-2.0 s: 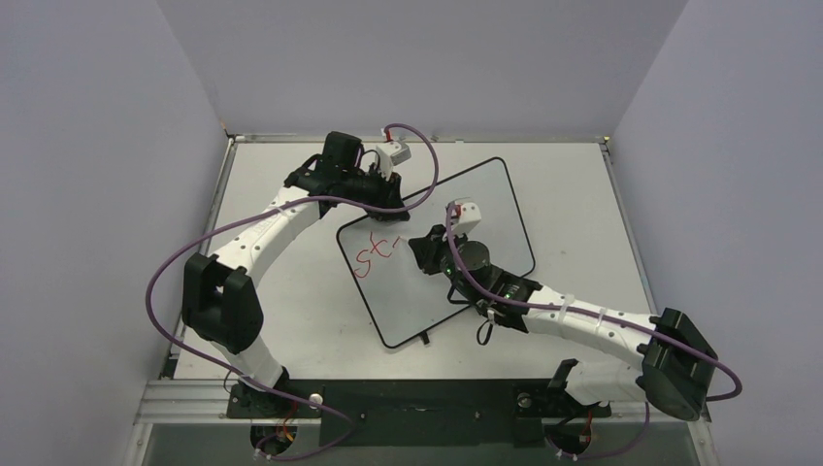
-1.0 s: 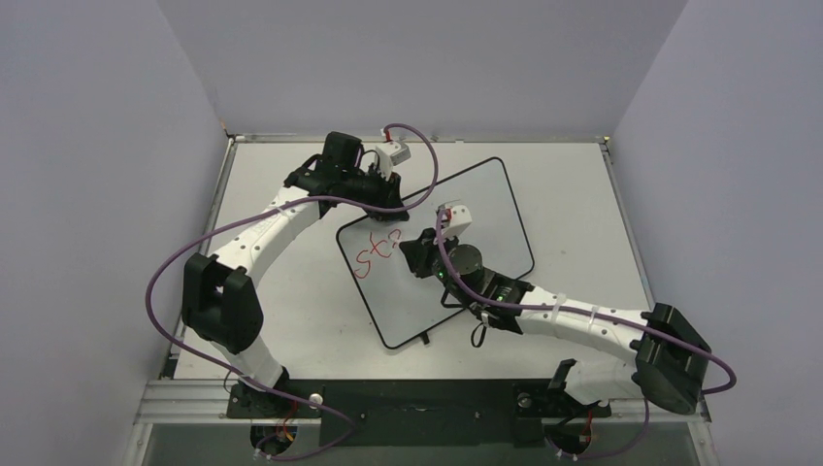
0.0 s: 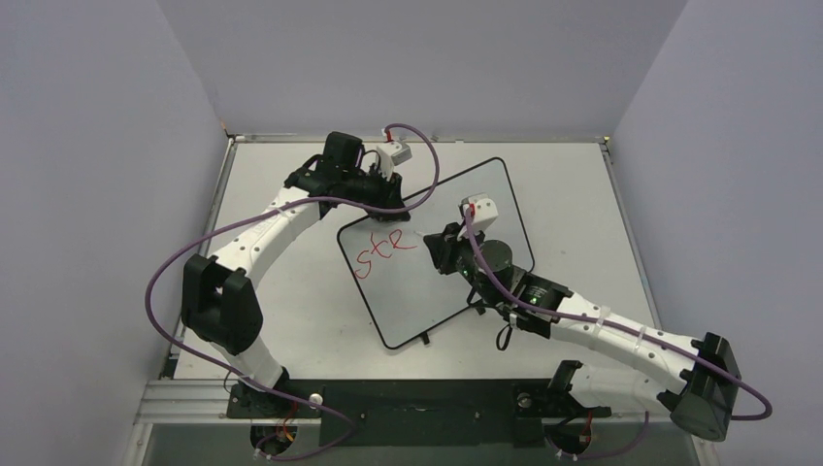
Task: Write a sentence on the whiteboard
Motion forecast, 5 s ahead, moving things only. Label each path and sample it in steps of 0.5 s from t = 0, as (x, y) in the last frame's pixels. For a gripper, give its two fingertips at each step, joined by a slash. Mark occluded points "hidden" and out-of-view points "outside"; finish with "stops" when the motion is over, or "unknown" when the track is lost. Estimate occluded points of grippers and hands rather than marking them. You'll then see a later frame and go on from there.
red marker pen: (426, 238) (428, 232) (423, 234) (421, 236) (423, 233) (421, 229) (424, 238) (436, 252) (439, 245) (428, 231) (423, 229)
robot's right gripper: (427, 236)/(430, 235) (429, 228)/(433, 227) (423, 230)/(427, 228) (421, 232)/(424, 231) (423, 230)/(426, 228) (421, 225)/(424, 224) (424, 233)/(427, 232) (440, 261)/(444, 260) (438, 238)/(441, 236) (426, 231)/(429, 230) (421, 226)/(424, 224)

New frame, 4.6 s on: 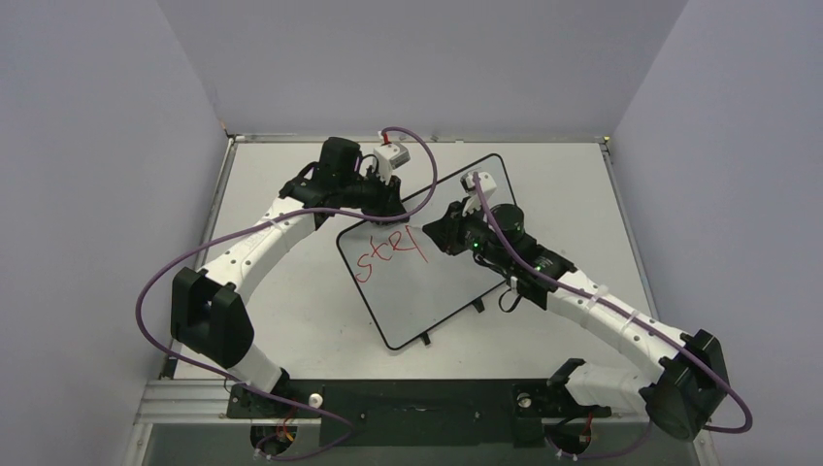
red marker pen: (426, 230) (422, 228) (420, 226) (427, 221) (434, 225) (433, 230) (424, 239) (437, 231) (465, 218) stops
robot's right gripper: (424, 227)/(428, 226) (420, 226)/(423, 225) (420, 222)/(423, 221) (427, 218)/(431, 217) (435, 220)/(439, 219) (434, 227)/(438, 226) (422, 239)/(425, 238) (437, 230)/(440, 228) (467, 214)/(471, 213) stops

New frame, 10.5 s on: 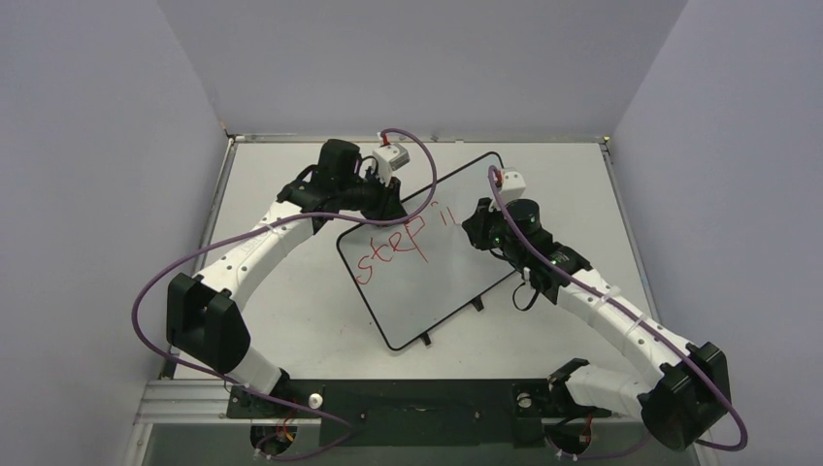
red marker pen: (465, 225) (460, 210) (465, 205) (471, 214) (477, 214) (471, 206) (475, 202) (478, 199) (475, 190) (470, 187) (471, 196)
robot's right gripper: (465, 223)/(469, 223) (460, 208)/(464, 208) (465, 202)/(469, 202) (470, 211)/(474, 210) (477, 211)/(481, 211) (471, 204)/(475, 204) (472, 200)/(476, 200) (478, 197)/(482, 197) (475, 185)/(479, 185) (469, 183)/(473, 183) (469, 194)/(473, 193)

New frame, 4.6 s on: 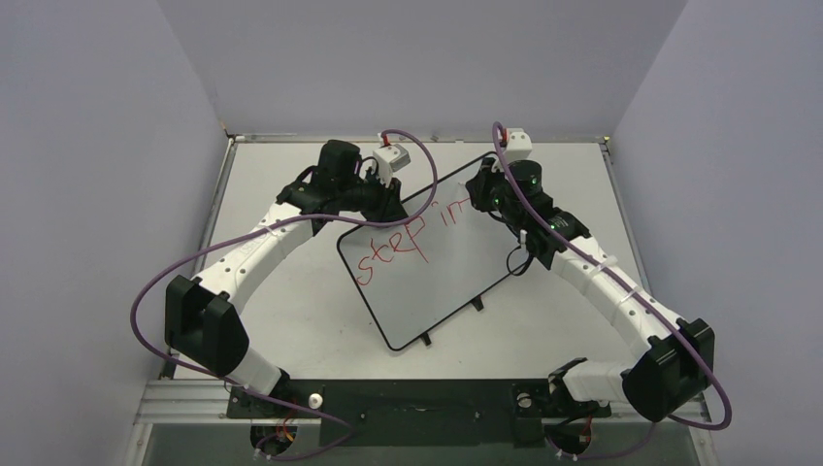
red marker pen: (469, 187) (472, 199) (477, 211) (484, 213) (487, 196) (485, 191) (484, 193) (485, 204) (487, 203) (485, 192) (481, 191)
robot's right gripper: (469, 184)/(473, 184) (471, 198)/(475, 198) (476, 211)/(479, 211) (483, 214)/(487, 214) (487, 187)/(491, 187) (486, 189)/(490, 189) (483, 189)/(487, 189) (483, 204)/(487, 203) (487, 201)/(491, 201) (483, 190)/(488, 190) (478, 190)/(482, 190)

